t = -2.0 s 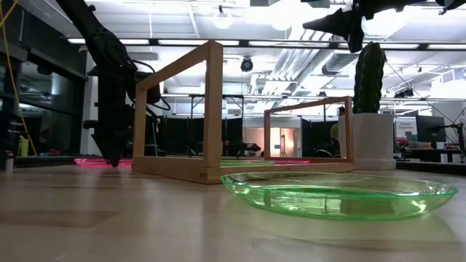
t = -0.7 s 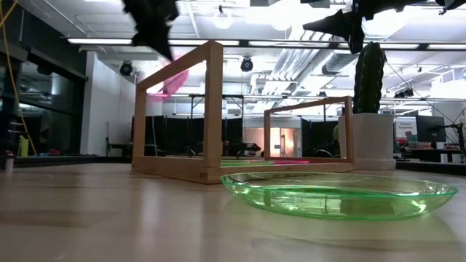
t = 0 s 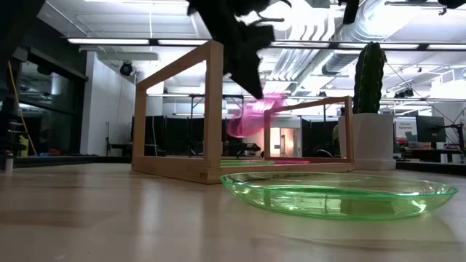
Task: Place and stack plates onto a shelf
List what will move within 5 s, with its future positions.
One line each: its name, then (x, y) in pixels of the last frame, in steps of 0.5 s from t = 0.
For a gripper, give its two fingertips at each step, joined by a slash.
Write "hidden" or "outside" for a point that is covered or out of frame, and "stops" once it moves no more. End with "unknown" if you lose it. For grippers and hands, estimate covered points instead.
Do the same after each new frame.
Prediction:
pink translucent plate: (256, 115) (282, 124) (278, 144) (271, 152) (271, 160) stops
robot's left gripper: (259, 98)/(259, 98) (285, 114)/(285, 114) (277, 139)/(277, 139) (270, 140)/(270, 141) (263, 132)/(267, 136) (244, 59)/(250, 52) outside outside outside outside outside

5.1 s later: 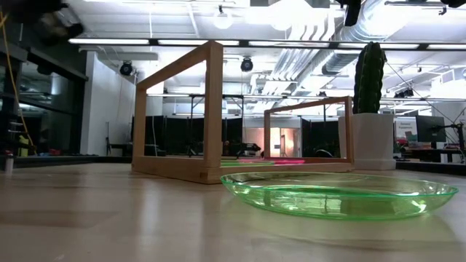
pink translucent plate: hidden hidden hidden hidden hidden (22, 103) hidden hidden hidden (277, 71) (273, 110)
robot's left gripper: outside outside outside outside outside (44, 100)/(44, 100) outside outside (230, 10)/(230, 10) (253, 76)/(253, 76) (249, 125)/(249, 125)

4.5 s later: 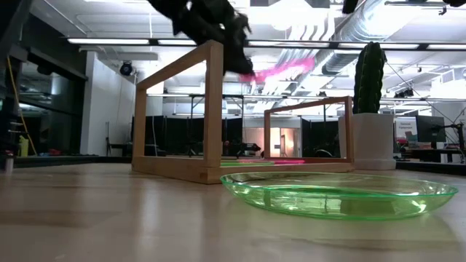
pink translucent plate: (277, 71) (273, 110) (269, 148) (274, 148) (272, 160) stops
green translucent plate: (339, 194) (339, 194) (339, 194) (339, 194) (339, 194) (339, 194) (339, 194) (339, 194) (339, 194) (343, 191) (353, 182)
robot's left gripper: (253, 76)/(253, 76) (249, 125)/(249, 125) (245, 136)/(246, 136) (249, 135)/(251, 134) (245, 130)/(255, 127) (259, 32)/(264, 20) outside outside stops
robot's right gripper: outside outside outside outside outside outside outside outside (400, 89)/(417, 114) (377, 146)/(404, 169) (365, 170)/(392, 194)

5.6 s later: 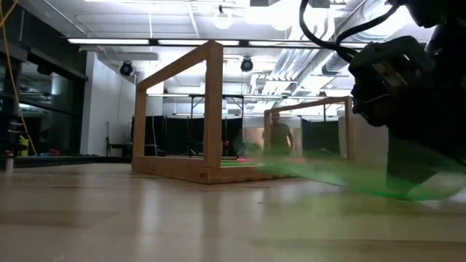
green translucent plate: (366, 172) (375, 179) (384, 185) (393, 192) (393, 192) (382, 178) (385, 77) (312, 92) (260, 133) (246, 151) (238, 163)
robot's right gripper: (391, 199)/(393, 200) (422, 114)/(422, 114) (373, 99)/(373, 99) (386, 127)/(399, 152) (364, 164)/(382, 191) (376, 198)/(377, 199) (403, 143)/(403, 143) (325, 102)/(325, 102) (285, 132)/(285, 132) (272, 150)/(272, 150) (260, 138)/(272, 147)

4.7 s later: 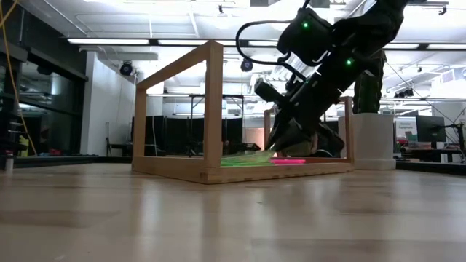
robot's left gripper: outside outside outside outside (121, 3)/(121, 3) (118, 13)/(118, 13) (118, 16)/(118, 15) (118, 15)/(118, 15) (119, 19)/(119, 19) stops
robot's right gripper: (268, 147)/(269, 148) (267, 113)/(281, 125) (336, 74)/(343, 85) (352, 42)/(352, 43) (347, 19)/(347, 19) (363, 2)/(363, 2) outside (377, 11)/(377, 11) (365, 47)/(365, 47) (367, 62)/(367, 62) (363, 68)/(363, 68)

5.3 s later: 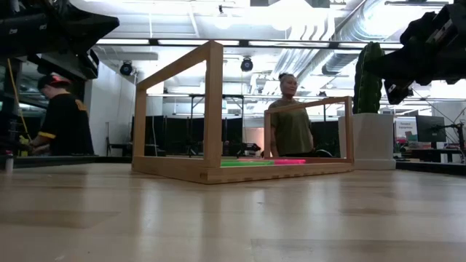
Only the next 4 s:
robot's left gripper: (119, 22)/(119, 22) (119, 23)/(119, 23) (117, 30)/(117, 30) (117, 46)/(117, 46) (106, 51)/(106, 51) stops

